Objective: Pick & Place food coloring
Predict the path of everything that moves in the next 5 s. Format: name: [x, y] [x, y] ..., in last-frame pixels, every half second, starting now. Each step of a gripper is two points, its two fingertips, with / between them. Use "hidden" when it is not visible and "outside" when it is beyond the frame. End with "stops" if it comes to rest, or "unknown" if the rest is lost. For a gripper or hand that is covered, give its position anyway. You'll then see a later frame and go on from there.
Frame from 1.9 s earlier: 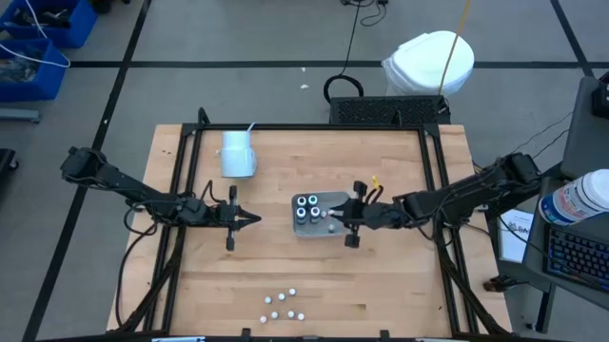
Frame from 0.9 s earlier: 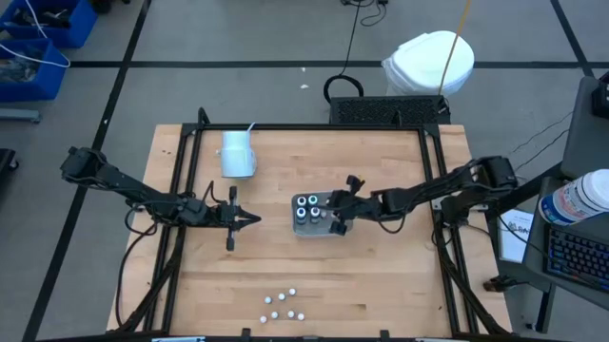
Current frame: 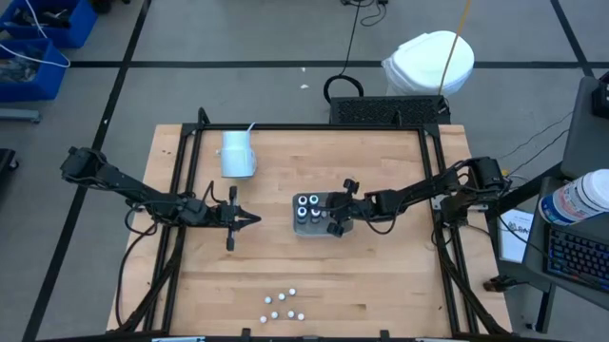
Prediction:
robot's left gripper: [262, 219]/[262, 220] [262, 219]/[262, 220] [262, 219]/[262, 220] [262, 219]/[262, 220] [262, 219]/[262, 220] [262, 219]/[262, 220] [262, 219]/[262, 220] [262, 220]/[262, 220] [263, 274]/[263, 274] [265, 308]/[265, 309] [267, 314]/[267, 328]
robot's right gripper: [325, 205]/[326, 203] [324, 207]/[326, 204] [324, 208]/[326, 203] [323, 207]/[325, 202] [332, 204]/[333, 199] [359, 204]/[359, 204] [366, 211]/[366, 211] stops

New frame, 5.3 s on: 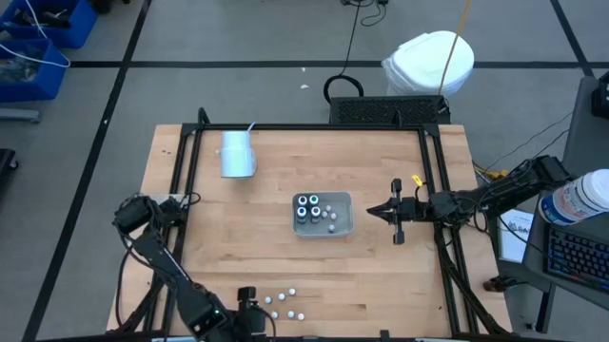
robot's left gripper: [269, 319]/[267, 337] [263, 311]/[263, 328] [268, 314]/[268, 331] [267, 315]/[267, 332] [268, 314]/[267, 331] [268, 314]/[267, 331] [268, 316]/[267, 330] [268, 321]/[267, 327] [270, 330]/[269, 334] [271, 299]/[270, 304] [270, 255]/[270, 259]

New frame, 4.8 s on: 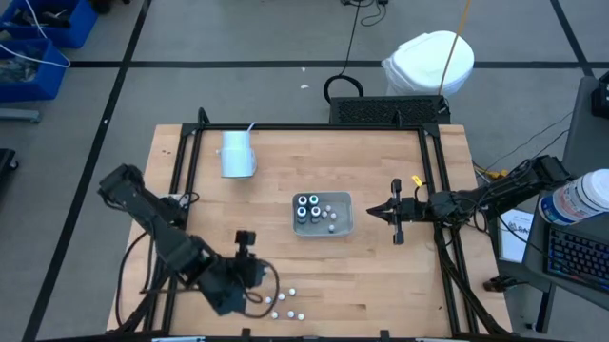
robot's left gripper: [270, 268]/[269, 273] [276, 243]/[275, 247] [317, 237]/[317, 242] [345, 213]/[345, 217] [344, 204]/[345, 208] [345, 209]/[346, 213] [344, 211]/[345, 215] [344, 215]/[344, 219] [345, 211]/[345, 221] [338, 201]/[338, 209] [260, 205]/[260, 205]

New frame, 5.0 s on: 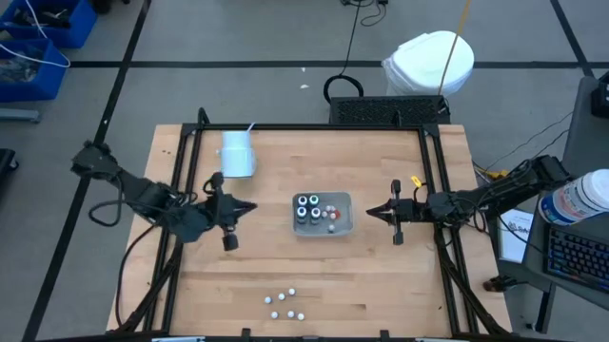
robot's left gripper: [260, 205]/[260, 205] [264, 223]/[264, 223] [258, 222]/[258, 222] stops
robot's right gripper: [366, 211]/[366, 211] [366, 211]/[366, 211] [366, 211]/[366, 211] [367, 213]/[367, 213] [368, 211]/[368, 211] [343, 247]/[343, 247] [296, 285]/[296, 285] [289, 287]/[287, 283] [288, 296]/[284, 284] [287, 297]/[283, 285] [290, 299]/[286, 288]

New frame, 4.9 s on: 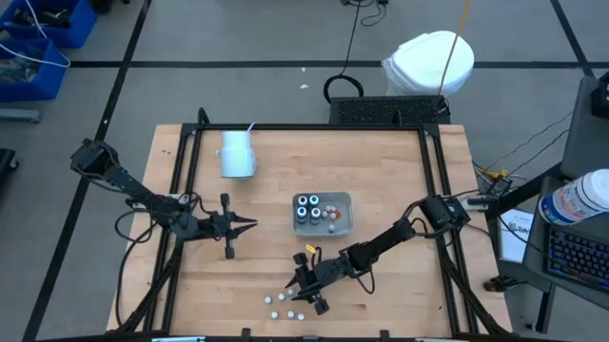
white-capped dark food coloring bottle: [292, 292] [291, 293] [292, 291] [307, 263] [336, 213] [338, 208] [334, 207] [333, 205] stops
robot's right gripper: [290, 299]/[286, 288] [290, 297]/[287, 290] [288, 295]/[287, 291] [304, 269]/[302, 266] [337, 209]/[338, 206] [335, 208]/[335, 205] [330, 206]/[331, 203] [331, 203]/[332, 200] [326, 202]/[327, 199] [333, 203]/[335, 201] [330, 199]/[332, 197]

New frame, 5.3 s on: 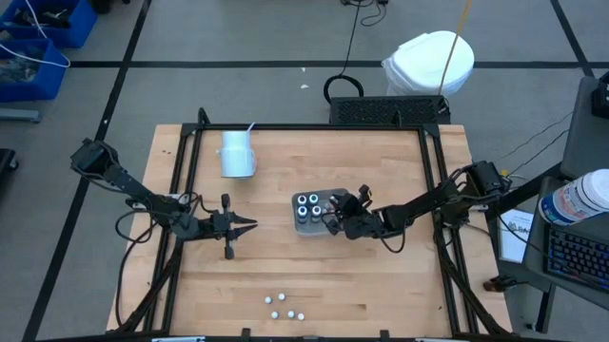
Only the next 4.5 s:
robot's left gripper: [258, 222]/[259, 225] [258, 222]/[259, 225] [258, 222]/[259, 225] [258, 221]/[259, 224] [259, 222]/[259, 225] [261, 254]/[261, 257] [272, 324]/[271, 328] [274, 319]/[273, 329] [272, 299]/[270, 313] [269, 295]/[267, 308]
robot's right gripper: [330, 199]/[332, 197] [329, 202]/[333, 198] [329, 201]/[332, 196] [352, 234]/[352, 234] [372, 217]/[372, 217] [378, 219]/[378, 219] stops

